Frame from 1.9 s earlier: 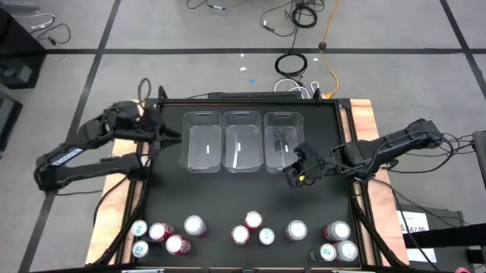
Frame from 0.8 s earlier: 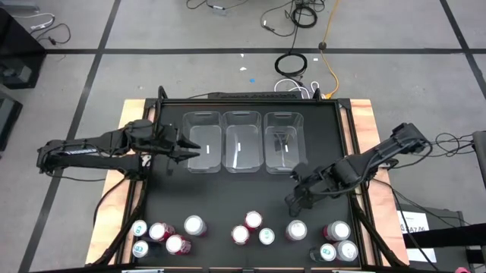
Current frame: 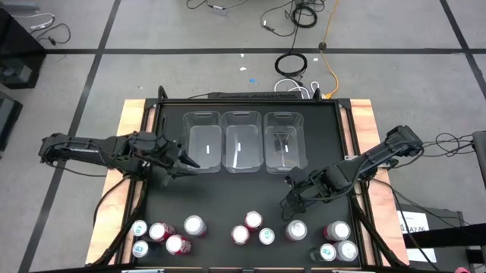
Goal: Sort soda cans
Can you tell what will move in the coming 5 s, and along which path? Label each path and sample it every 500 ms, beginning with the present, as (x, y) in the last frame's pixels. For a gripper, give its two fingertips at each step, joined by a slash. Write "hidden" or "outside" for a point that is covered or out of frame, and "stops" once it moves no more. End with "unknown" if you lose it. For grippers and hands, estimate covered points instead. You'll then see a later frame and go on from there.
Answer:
right gripper: (280, 203)/(290, 217) (280, 203)/(290, 217) (281, 203)/(291, 217) (280, 202)/(290, 217) (280, 202)/(290, 217) (282, 210)/(292, 224) (283, 218)/(295, 233) (284, 223)/(297, 239) (287, 223)/(298, 239) (289, 224)/(298, 238) (288, 216)/(296, 231)

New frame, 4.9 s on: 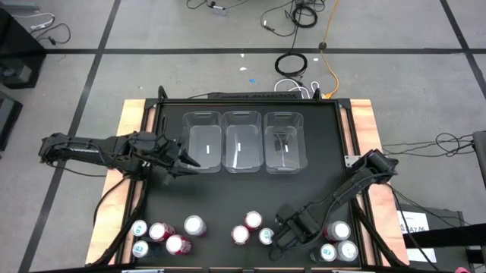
pink bottle with white cap: hidden (279, 179) hidden hidden (288, 130) stops
right gripper: (289, 223)/(298, 237) (282, 188)/(288, 203) (279, 152)/(281, 169) (284, 128)/(281, 144) (291, 121)/(285, 136) (293, 120)/(286, 135) (294, 120)/(286, 134) (294, 120)/(286, 134) (295, 120)/(285, 134) (296, 118)/(285, 135) (298, 127)/(290, 145)

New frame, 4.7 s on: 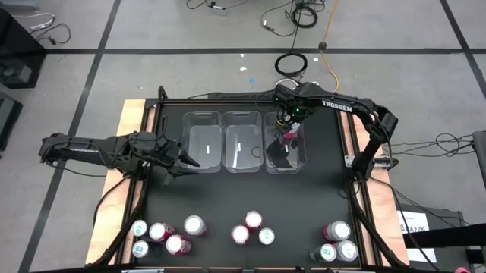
pink bottle with white cap: (336, 231) (336, 231) (336, 231) (336, 231) hidden hidden hidden hidden hidden (311, 189) (293, 153)
right gripper: (296, 118)/(285, 135) (300, 134)/(294, 151) (304, 150)/(304, 168) (311, 184)/(319, 200) (317, 214)/(332, 228) (321, 225)/(339, 237) (325, 226)/(342, 238) (325, 219)/(338, 231) (318, 202)/(329, 216) (312, 185)/(320, 200) (293, 145)/(296, 162)

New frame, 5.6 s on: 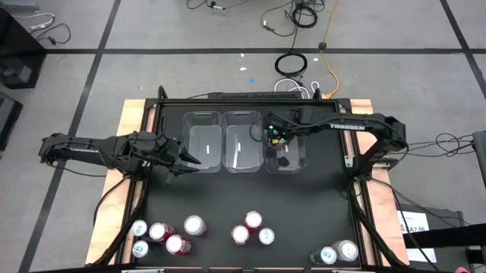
right gripper: (275, 125)/(273, 141) (275, 121)/(271, 137) (276, 118)/(269, 134) (276, 118)/(268, 133) (276, 119)/(268, 134) (276, 119)/(268, 134) (276, 119)/(268, 134) (277, 118)/(267, 135) stops

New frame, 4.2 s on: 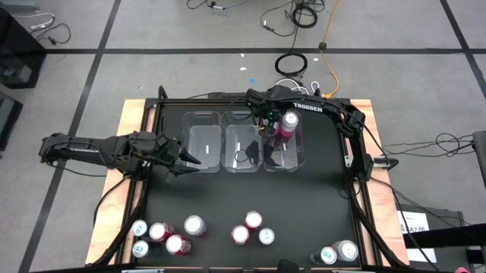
right gripper: (277, 118)/(267, 136) (278, 116)/(268, 134) (278, 115)/(269, 133) (279, 113)/(270, 132) (276, 116)/(272, 135) (282, 154)/(286, 174) (299, 202)/(310, 220) (312, 223)/(327, 239) (317, 237)/(334, 251) (315, 245)/(332, 260) (314, 248)/(333, 263)

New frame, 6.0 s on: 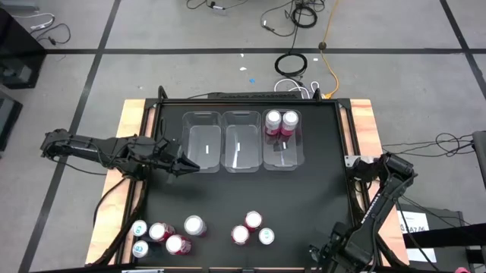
slim gray can with white lid: hidden (297, 209) (271, 174) (248, 137) (248, 129) stops
left gripper: (200, 167)/(199, 170) (200, 164)/(199, 167) (201, 155)/(201, 158) (202, 149)/(201, 152) stops
right gripper: (318, 249)/(332, 261) (305, 221)/(315, 233) (272, 167)/(275, 180) (251, 130)/(247, 143) (252, 120)/(245, 133) (256, 120)/(248, 132) (256, 119)/(248, 133) (257, 119)/(247, 133) (258, 116)/(246, 133) (258, 113)/(248, 130) (259, 110)/(250, 129)

